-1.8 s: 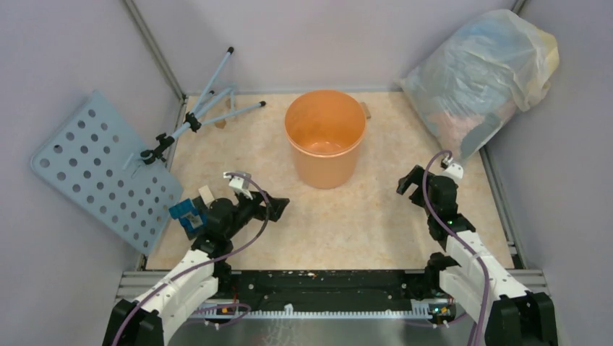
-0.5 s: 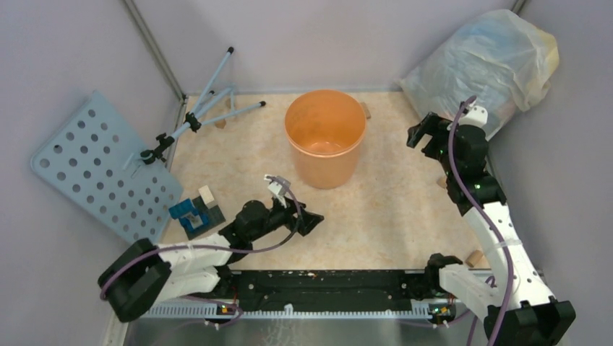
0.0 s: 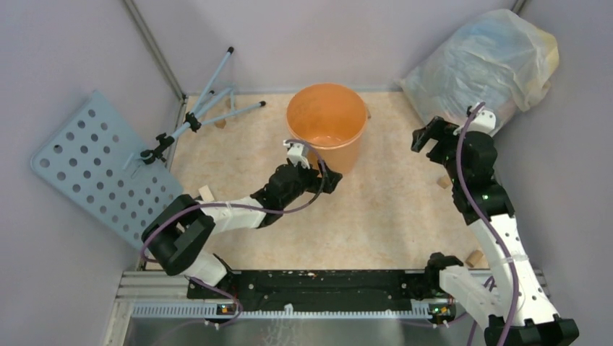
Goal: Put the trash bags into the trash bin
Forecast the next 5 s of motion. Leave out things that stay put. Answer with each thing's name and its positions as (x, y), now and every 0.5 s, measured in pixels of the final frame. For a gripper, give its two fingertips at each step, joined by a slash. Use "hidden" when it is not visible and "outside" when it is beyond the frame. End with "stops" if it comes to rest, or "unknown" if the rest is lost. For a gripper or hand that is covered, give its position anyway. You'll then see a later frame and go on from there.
orange trash bin: (328, 128) (327, 114) (327, 106) stops
large translucent stuffed bag: (479, 80) (479, 80) (479, 80) (479, 80) (477, 81) (474, 83) (467, 87) (457, 88) (448, 88) (439, 89) (425, 92)
black trash bag: hidden hidden hidden hidden hidden hidden hidden hidden hidden (445, 41) (418, 50)
robot's left gripper: (320, 172)/(340, 174) (297, 144)/(316, 139) (300, 159)/(318, 156) (312, 181)/(330, 183) (320, 182)/(338, 187) (323, 181)/(341, 185) (331, 174)/(349, 180) (356, 136)/(371, 143) (385, 102)/(397, 103) (398, 72)/(407, 70) (393, 90)/(407, 86)
robot's right gripper: (416, 131)/(445, 141) (415, 127)/(444, 137) (457, 91)/(487, 104) (493, 78)/(531, 86) (531, 69)/(571, 80) (527, 55)/(557, 61) (494, 64)/(494, 64) (449, 69)/(450, 69) (431, 74)/(432, 73) (421, 79)/(438, 79) (434, 69)/(459, 74)

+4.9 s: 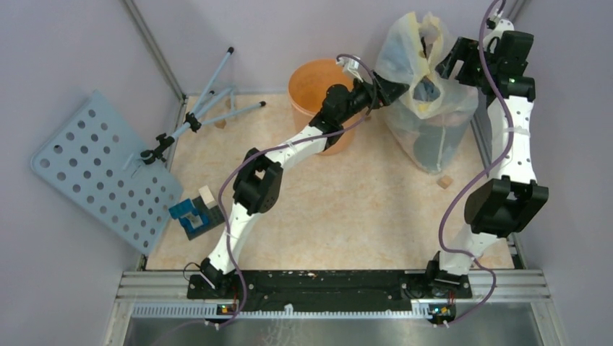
large translucent stuffed bag: (427, 92) (412, 97) (401, 101) stops
black trash bag: (423, 49) (378, 62) (359, 69) (360, 71) (362, 74) (363, 74) (363, 74) (364, 75) (365, 77) (366, 75) (361, 71)
robot's left gripper: (394, 88)/(407, 85) (388, 97)/(403, 95) (368, 114)/(381, 114) (355, 127)/(355, 127) (345, 127)/(359, 127) (349, 66)/(364, 69) (362, 69)/(375, 71) (355, 70)/(372, 72) (358, 74)/(371, 76) (369, 75)/(369, 75) (358, 51)/(358, 51)
robot's right gripper: (435, 68)/(460, 73) (415, 77)/(440, 77) (382, 72)/(407, 66) (356, 80)/(381, 73) (382, 72)/(383, 71) (393, 72)/(394, 72) (397, 68)/(397, 68) (402, 70)/(402, 70) (405, 70)/(406, 70) (408, 69)/(408, 69) (417, 69)/(418, 69)

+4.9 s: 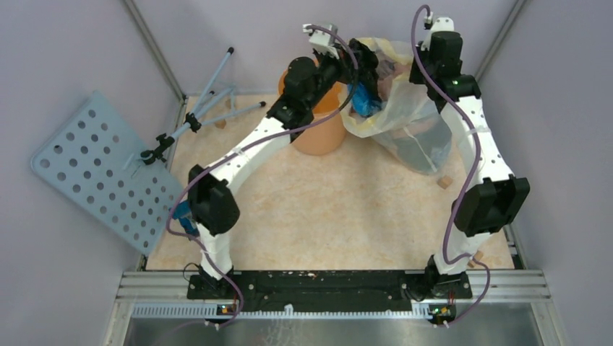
large translucent stuffed bag: (400, 103) (399, 102) (397, 101) (397, 100) (400, 98) (401, 98) (407, 97) (445, 85) (474, 82) (478, 80) (483, 78)
black trash bag: (364, 66) (341, 110) (317, 155) (302, 183) (302, 185) (302, 184) (303, 182) (308, 179) (313, 180) (315, 180) (313, 186)
robot's left gripper: (361, 52)/(361, 52) (306, 60)/(306, 60) (286, 132)/(286, 132) (298, 168)/(298, 168) (299, 171)/(299, 171) (300, 169)/(300, 169) (301, 167)/(301, 167) (308, 163)/(308, 163) (315, 166)/(315, 166) (315, 165)/(315, 165) (312, 172)/(312, 172)
robot's right gripper: (415, 69)/(416, 69) (433, 59)/(434, 59) (413, 58)/(437, 56) (346, 94)/(360, 86) (328, 115)/(340, 107) (341, 107)/(341, 107) (372, 86)/(372, 85) (499, 34)/(500, 34) (507, 43)/(533, 54) (454, 60)/(483, 65) (371, 144)/(389, 141)

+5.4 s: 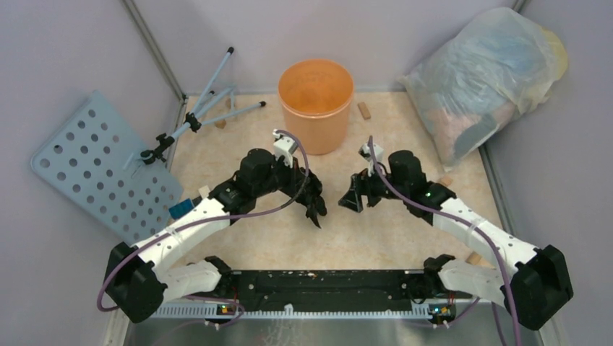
black trash bag: (311, 194) (312, 195) (312, 196) (317, 191) (336, 182) (348, 177) (332, 171) (331, 185) (334, 190) stops
robot's left gripper: (310, 179)/(310, 179) (309, 179)/(309, 179) (311, 180)/(311, 180) (318, 185)/(318, 185) (296, 168)/(313, 179) (269, 177)/(287, 176) (265, 175)/(283, 174) (274, 178)/(291, 179) (299, 195)/(317, 199) (295, 189)/(315, 192) (290, 184)/(311, 189)
robot's right gripper: (339, 201)/(352, 191) (314, 209)/(328, 193) (311, 198)/(326, 183) (322, 184)/(323, 183) (340, 180)/(341, 180) (361, 172)/(361, 172) (331, 168)/(331, 168) (358, 190)/(381, 188) (355, 188)/(375, 185) (360, 181)/(378, 184) (358, 184)/(359, 184)

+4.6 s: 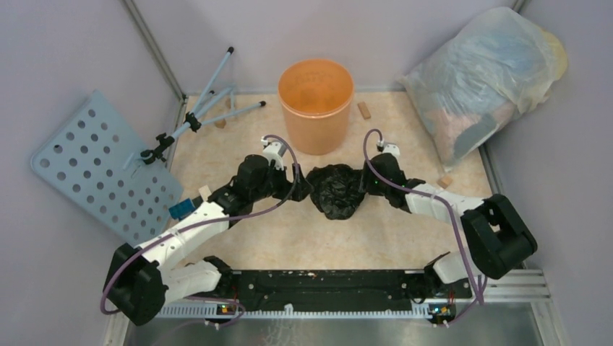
black trash bag: (335, 190) (333, 190) (328, 195) (323, 201) (322, 204) (311, 198) (300, 192) (290, 194) (292, 192) (302, 186) (311, 184)
robot's left gripper: (292, 184)/(313, 188) (292, 185)/(313, 190) (312, 184)/(331, 190) (319, 182)/(336, 189) (318, 187)/(335, 193) (311, 187)/(311, 187) (282, 185)/(282, 185) (278, 185)/(278, 185) (277, 183)/(277, 183) (277, 182)/(277, 182) (270, 181)/(270, 181)
robot's right gripper: (361, 183)/(373, 184) (357, 180)/(357, 180) (350, 191)/(350, 191) (344, 191)/(344, 191) (342, 192)/(342, 192) (347, 188)/(347, 188) (323, 175)/(324, 175) (309, 176)/(309, 176) (321, 181)/(321, 181) (336, 177)/(336, 176) (355, 176)/(356, 176)

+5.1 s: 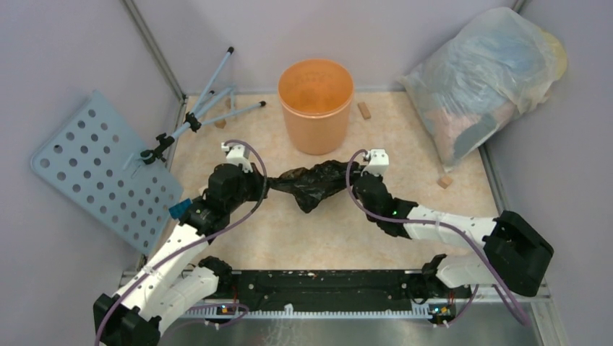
black trash bag: (312, 184) (313, 195) (312, 200) (312, 206) (314, 206) (314, 206) (318, 197) (324, 190) (330, 198) (323, 196) (300, 194)
robot's left gripper: (271, 182)/(271, 182) (286, 185)/(286, 185) (292, 187)/(292, 187) (293, 189)/(293, 189) (290, 194)/(290, 194) (288, 194)/(288, 194) (274, 186)/(274, 186) (282, 189)/(282, 189) (293, 203)/(293, 203) (283, 195)/(283, 195) (268, 182)/(268, 182)
robot's right gripper: (358, 175)/(358, 175) (342, 175)/(365, 170) (327, 189)/(346, 177) (337, 187)/(352, 181) (339, 192)/(352, 190) (341, 189)/(341, 189) (373, 170)/(373, 170) (369, 179)/(384, 179) (348, 179)/(369, 176) (346, 191)/(368, 184) (369, 178)/(388, 178)

